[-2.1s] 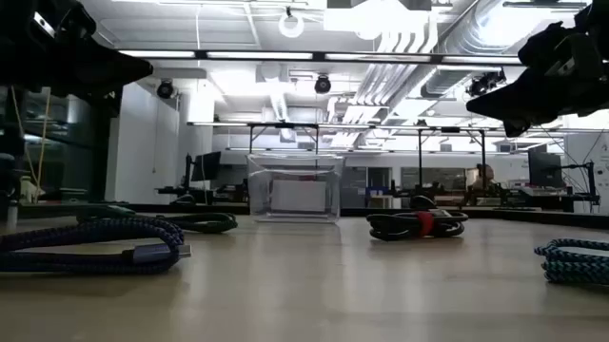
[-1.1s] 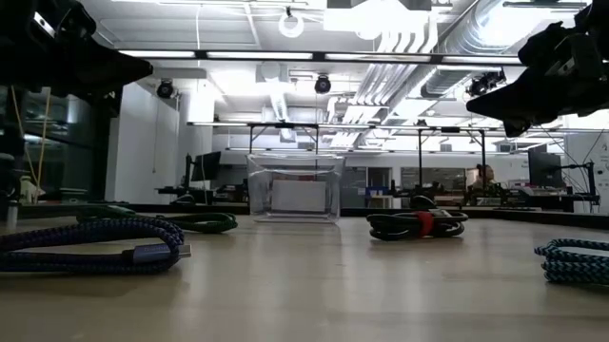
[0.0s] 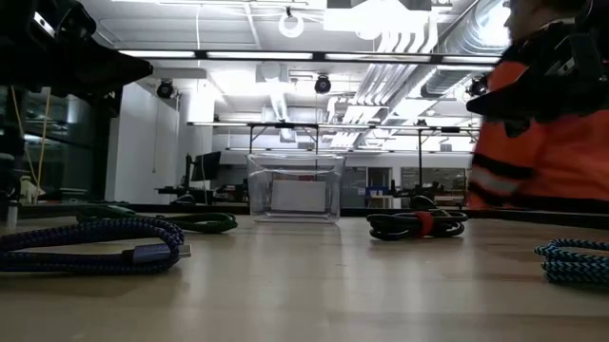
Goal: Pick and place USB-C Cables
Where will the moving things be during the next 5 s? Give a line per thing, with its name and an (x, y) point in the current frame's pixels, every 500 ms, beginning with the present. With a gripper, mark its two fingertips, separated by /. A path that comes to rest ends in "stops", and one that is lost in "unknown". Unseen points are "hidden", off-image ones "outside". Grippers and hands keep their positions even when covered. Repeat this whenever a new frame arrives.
robot's right gripper: (467, 109)/(467, 109) (467, 108)/(467, 109) (467, 109)/(467, 109) (467, 109)/(467, 109) (467, 109)/(467, 109) (467, 109)/(467, 109) (465, 90)/(465, 90) outside (470, 8)/(436, 56) (436, 181)/(410, 189) (438, 237)/(408, 230)

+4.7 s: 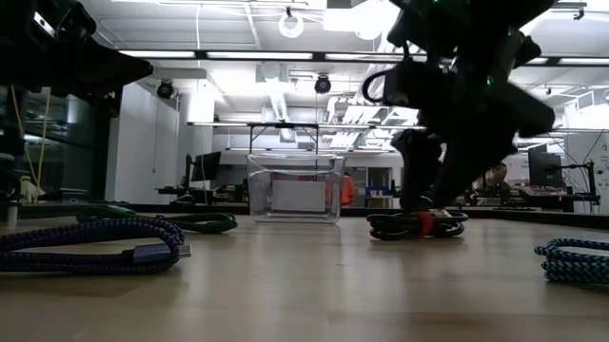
black cable with red strap: (417, 225) (420, 226) (429, 222) (472, 199) (517, 144) (403, 21) (362, 30) (354, 21) (362, 10) (367, 2) (367, 2)
robot's right gripper: (434, 209)/(405, 209) (439, 240)/(406, 231) (437, 240)/(417, 235) (496, 218)/(490, 217) (486, 131)/(484, 135) (388, 22)/(388, 27) (347, 29)/(348, 33) (341, 20)/(342, 25) outside outside outside

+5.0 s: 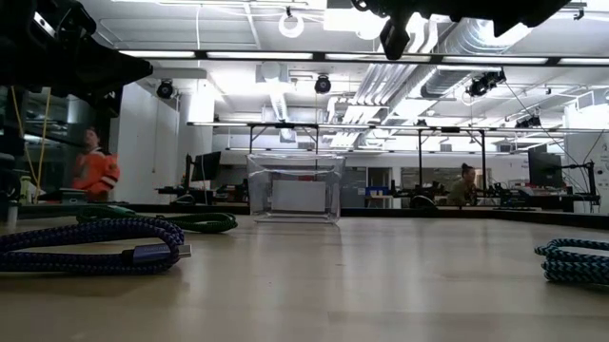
black cable with red strap: (367, 2) (367, 2) (365, 4) (364, 1) (372, 0) (297, 25) (291, 150) (291, 193) (291, 199) (291, 189) (285, 205)
clear plastic container: (296, 188) (296, 188) (296, 188) (296, 188) (296, 188) (296, 188) (296, 188) (281, 188) (276, 178) (281, 188) (285, 188)
robot's left gripper: (154, 69)/(154, 69) (154, 69)/(154, 69) (158, 44)/(154, 36) (196, 11)/outside (210, 4)/outside outside outside stops
robot's right gripper: outside outside outside outside outside (284, 30)/(286, 34) (280, 156)/(283, 158) (285, 196)/(288, 197) (285, 202)/(293, 203) (283, 192)/(291, 194) (280, 192)/(298, 196)

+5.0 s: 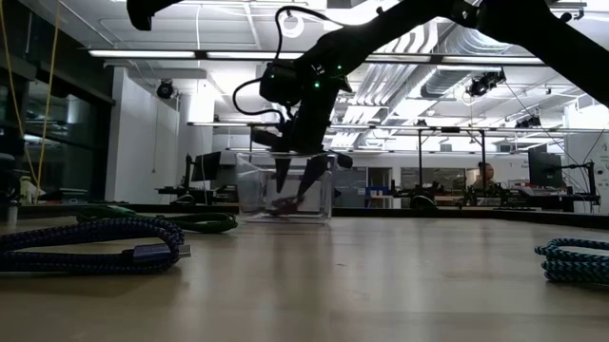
robot's left gripper: outside outside outside outside outside outside outside outside (215, 86)/(212, 68) (194, 170)/(187, 166) (186, 226)/(173, 231)
robot's right gripper: (280, 192)/(298, 196) (277, 187)/(300, 193) (290, 116)/(309, 123) (357, 46)/(369, 65) outside outside outside outside outside outside outside

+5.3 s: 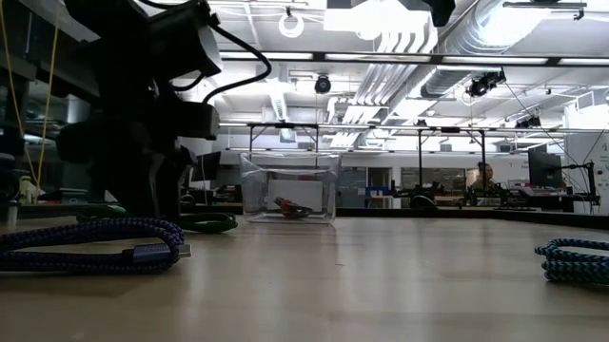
green braided cable: (157, 220) (157, 220) (160, 221) (197, 90) (216, 2) (226, 4) (275, 2) (324, 1) (319, 4) (319, 8) (322, 12)
robot's left gripper: (183, 241)/(170, 250) (183, 238)/(177, 243) (182, 233)/(182, 233) (243, 49)/(243, 49) outside outside outside outside outside outside outside

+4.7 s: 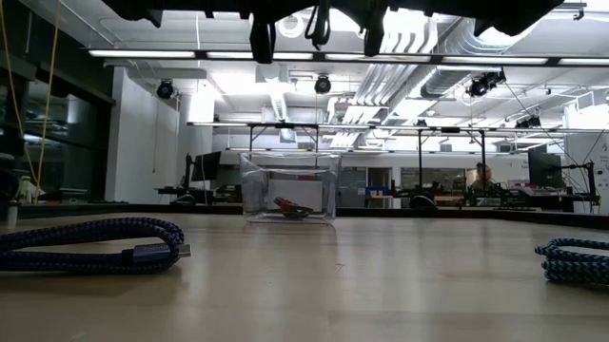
green braided cable: (320, 11) (324, 12) (328, 12) (332, 9) (378, 12) (395, 10) (365, 10) (330, 23) (317, 79) (304, 135) (294, 181)
robot's right gripper: outside outside outside outside outside outside outside (298, 6)/(298, 7) (276, 127)/(276, 127) (276, 174)/(277, 174) (278, 178)/(279, 179)

